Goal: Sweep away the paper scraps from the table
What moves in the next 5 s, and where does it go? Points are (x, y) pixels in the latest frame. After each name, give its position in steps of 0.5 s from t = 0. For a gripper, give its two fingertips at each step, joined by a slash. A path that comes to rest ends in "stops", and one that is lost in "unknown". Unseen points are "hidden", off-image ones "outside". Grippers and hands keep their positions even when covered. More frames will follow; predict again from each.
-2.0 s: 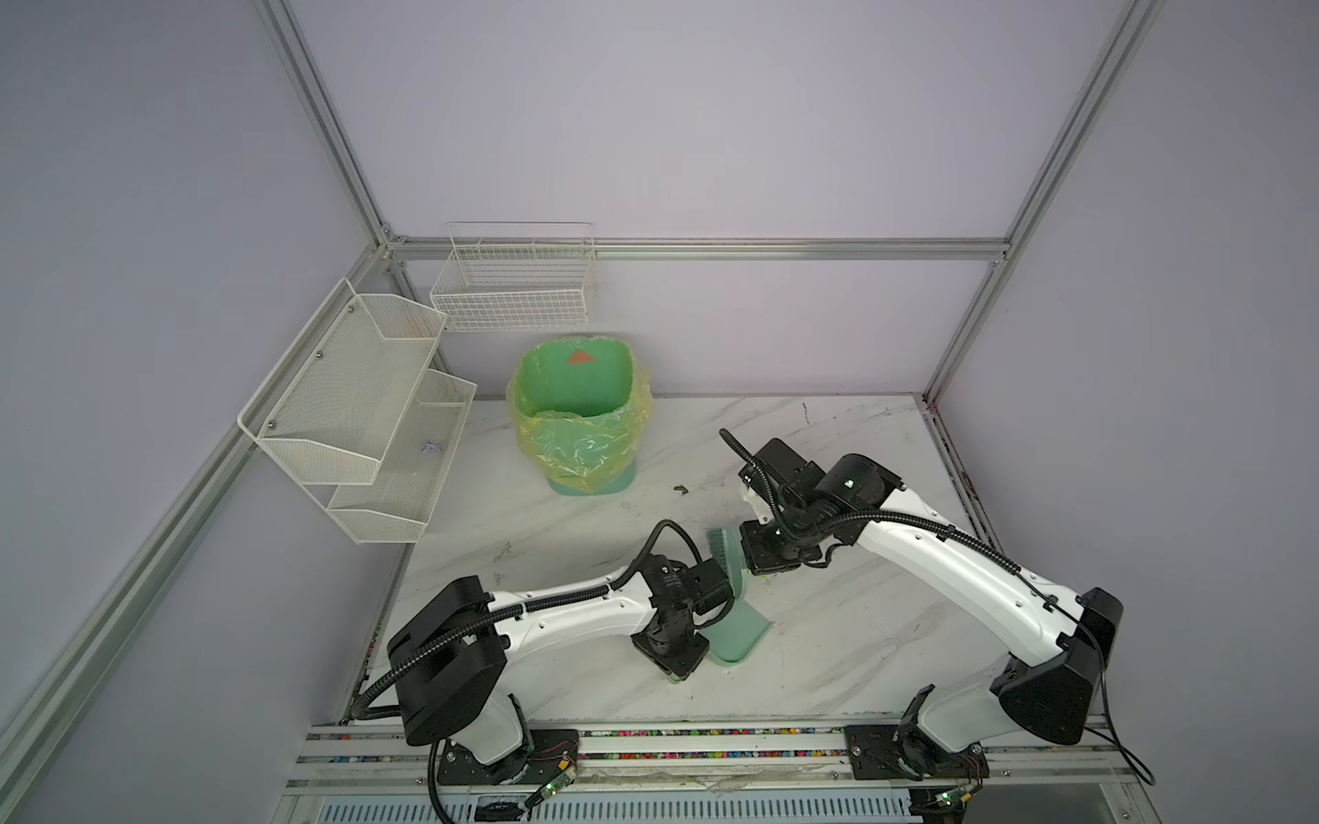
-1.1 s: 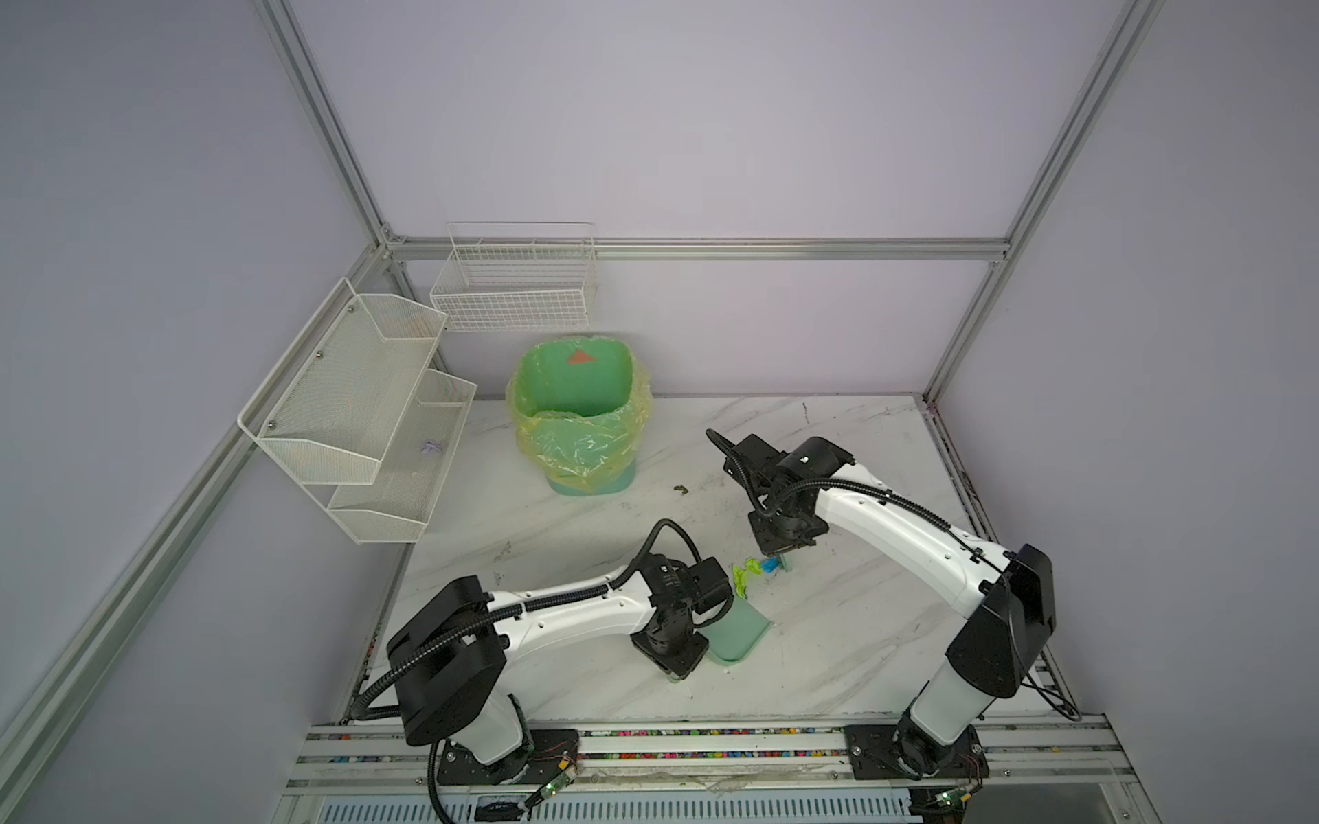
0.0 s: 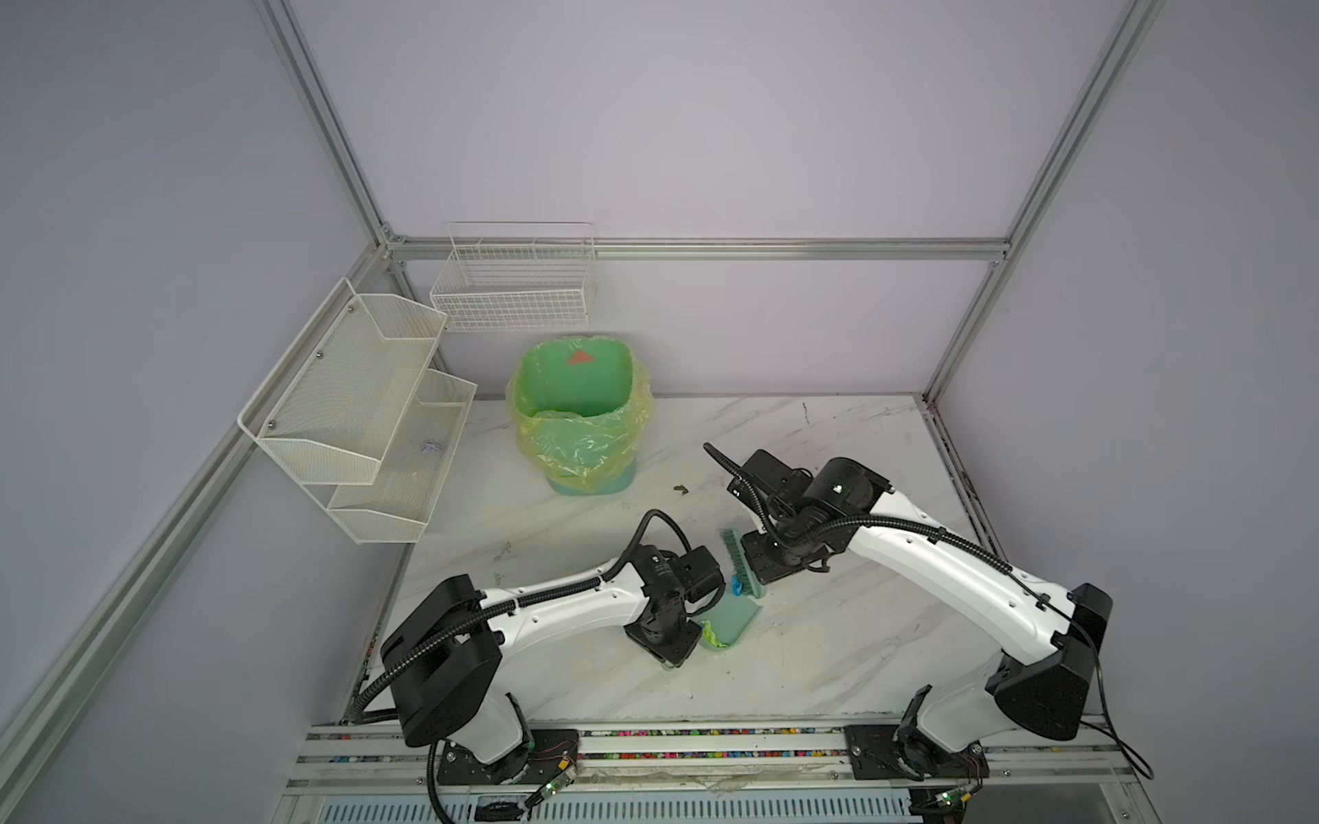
green dustpan: (721, 624) (713, 610) (711, 591) (706, 594) (695, 611) (701, 626) (707, 624) (709, 624) (707, 622) (703, 616) (701, 612)
green hand brush: (750, 560) (746, 569) (785, 572) (783, 562) (780, 561) (764, 567) (726, 569) (731, 539) (718, 533) (700, 552) (728, 529)
blue paper scrap: (738, 585) (732, 595) hidden (752, 587) (750, 585) (750, 585) hidden (713, 566) (712, 568) (704, 591) (686, 615)
lime green paper scrap: (711, 637) (707, 622) (709, 610) (704, 613) (693, 628) (697, 645) (701, 643) (703, 643) (702, 640) (699, 632) (697, 631)
robot's right gripper: (762, 567)/(768, 565) (756, 575)/(761, 574) (789, 580)/(794, 578) (785, 567)/(790, 565) (780, 567)/(785, 565) (766, 570)/(772, 568) (733, 578)/(738, 575) (745, 551)/(750, 549) (731, 539)/(735, 536) (713, 557)/(718, 554) (739, 542)/(744, 540)

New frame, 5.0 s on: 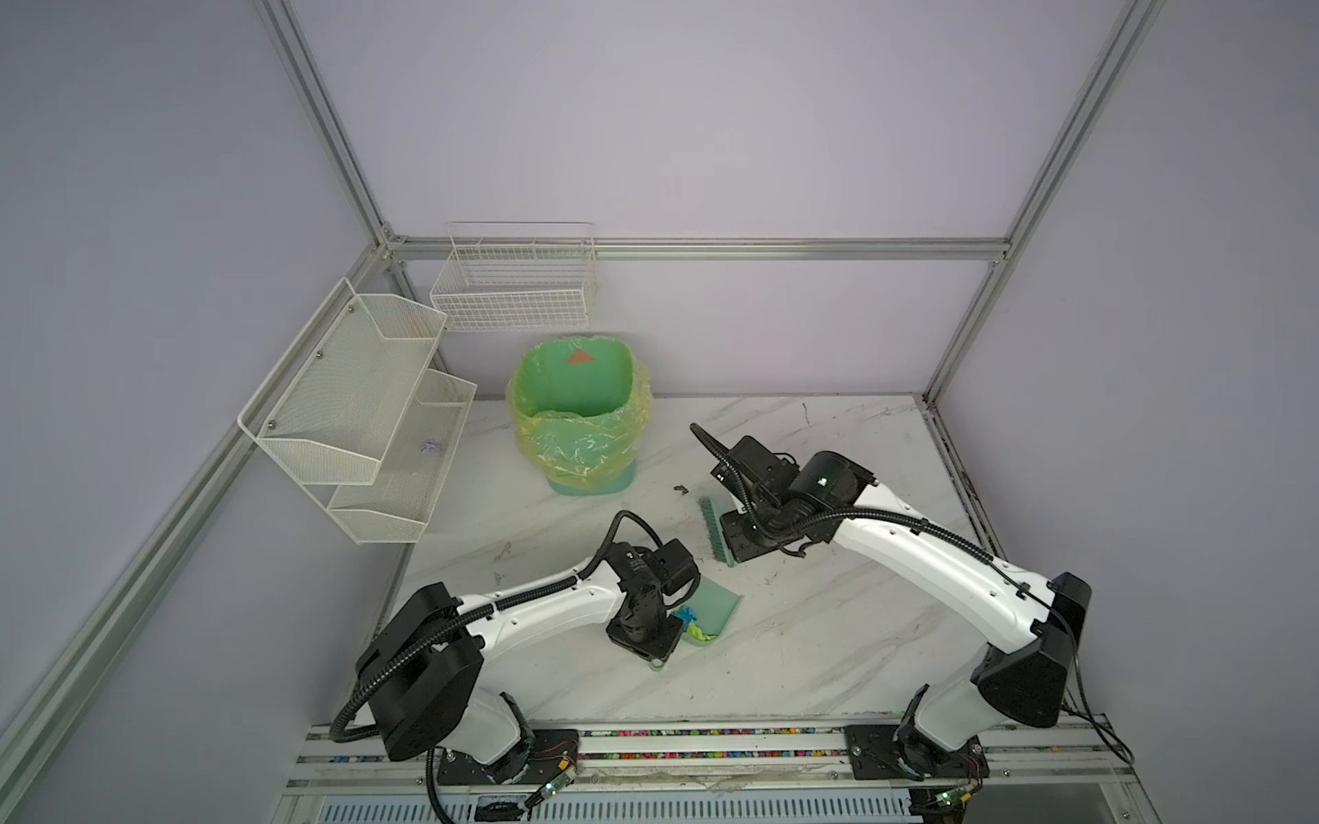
green dustpan: (701, 614) (704, 592) (699, 525) (688, 428) (614, 367) (575, 356) (543, 340) (509, 335) (535, 347) stops
green hand brush: (725, 529) (765, 518) (781, 514) (781, 517) (777, 521) (771, 519) stops
blue paper scrap: (686, 616) (689, 595) (685, 534) (676, 445) (602, 383) (565, 375) hidden hidden hidden hidden hidden
lime green paper scrap: (697, 632) (699, 610) (698, 547) (695, 455) (619, 392) (581, 381) (552, 365) (495, 340) hidden hidden hidden
robot's left gripper: (655, 654)/(656, 655) (649, 640)/(651, 640) (672, 573)/(674, 573) (651, 482)/(652, 483) (583, 424)/(584, 424) (545, 415)/(547, 415) (518, 405)/(520, 405) (505, 399)/(506, 399) (518, 393)/(519, 394) (519, 380)/(519, 381) (520, 380)/(520, 381)
robot's right gripper: (737, 541)/(743, 539) (788, 526)/(793, 526) (787, 527)/(792, 527) (791, 533)/(797, 533) (787, 536)/(792, 537) stops

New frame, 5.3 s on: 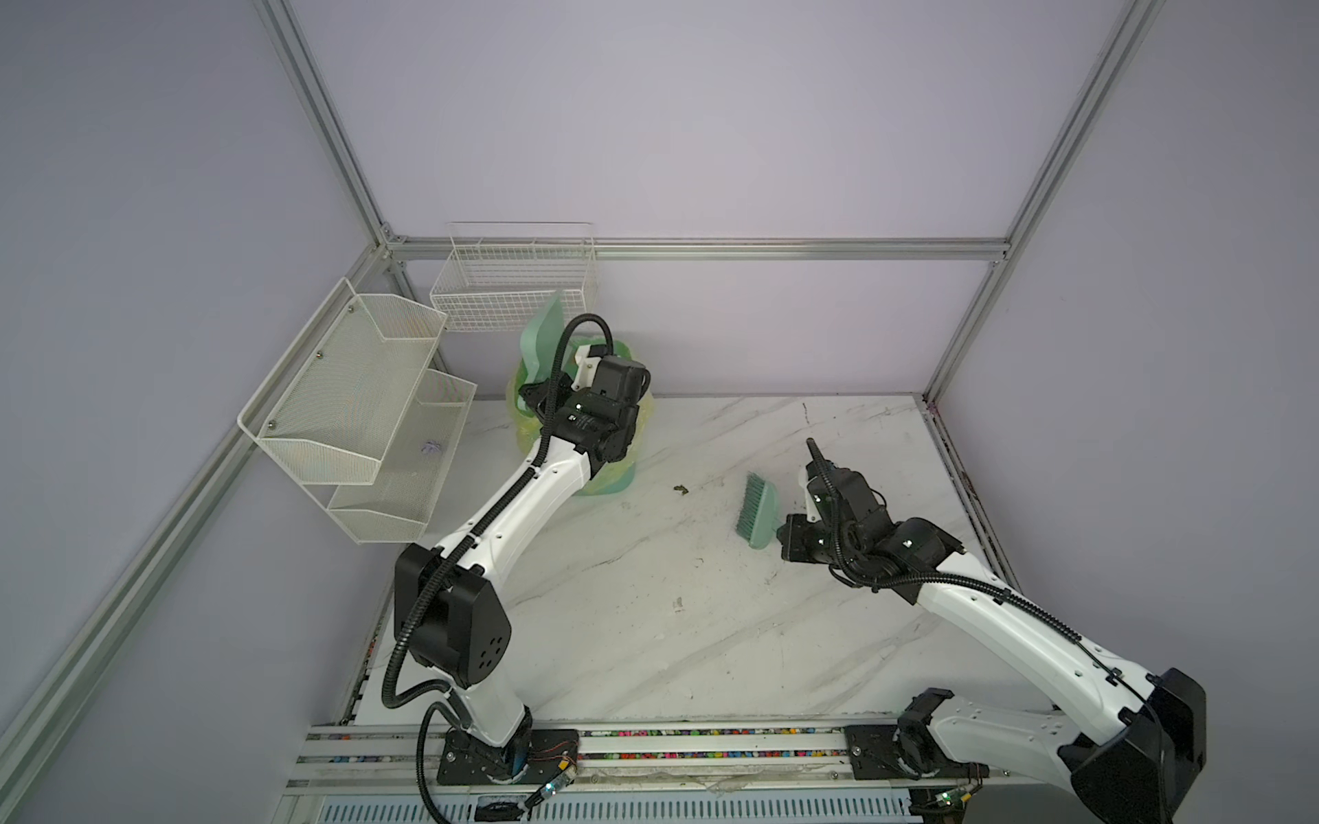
green dustpan: (542, 348) (566, 350) (627, 351) (692, 397) (727, 453) (741, 479) (745, 490) (746, 496) stops
green hand brush: (765, 515) (758, 509) (772, 489) (818, 455) (824, 444) (793, 450) (776, 468) (769, 487) (763, 499) stops
robot's left gripper: (526, 387)/(527, 388) (547, 399)/(548, 400) (603, 398)/(604, 399) (663, 438)/(664, 439) (694, 487)/(695, 487) (705, 508)/(706, 509) (712, 523)/(713, 524) (714, 525)/(719, 527) (704, 522)/(719, 530) (678, 485)/(712, 501) (573, 483)/(627, 491)
robot's right gripper: (779, 534)/(784, 534) (773, 529)/(778, 529) (781, 508)/(785, 509) (833, 470)/(837, 472) (839, 460)/(843, 462) (804, 474)/(808, 476) (788, 486)/(791, 488) (780, 505)/(783, 507) (776, 510)/(789, 521) (782, 498)/(804, 513) (805, 475)/(844, 496)

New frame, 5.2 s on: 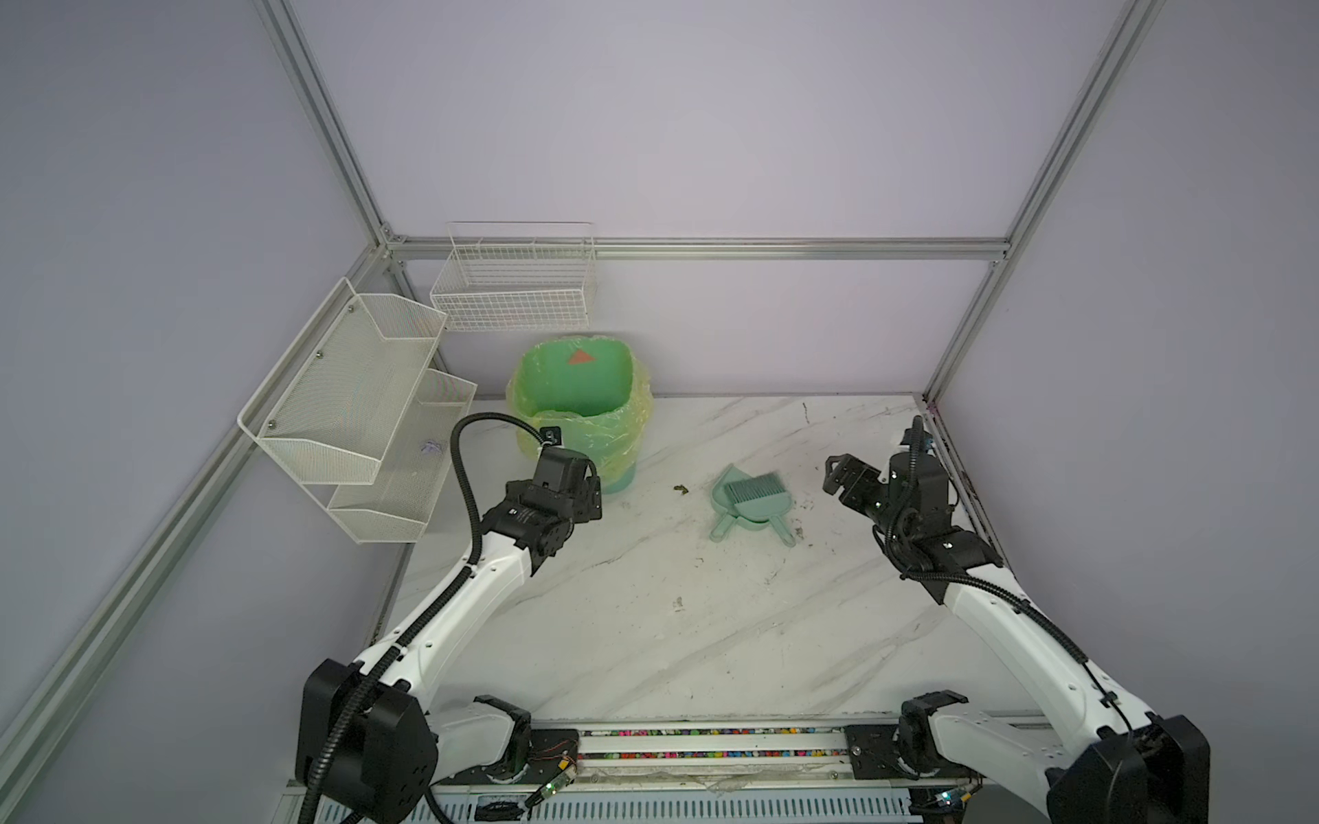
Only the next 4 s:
robot's left gripper: (529, 491)/(586, 488) (483, 499)/(537, 483) (488, 519)/(540, 509) (488, 514)/(540, 505) (491, 513)/(543, 505) (499, 515)/(551, 510) stops
robot's right gripper: (829, 461)/(872, 483) (873, 468)/(922, 497) (890, 486)/(941, 516) (897, 493)/(948, 524) (879, 485)/(928, 512) (870, 483)/(919, 507) (852, 467)/(901, 481) stops

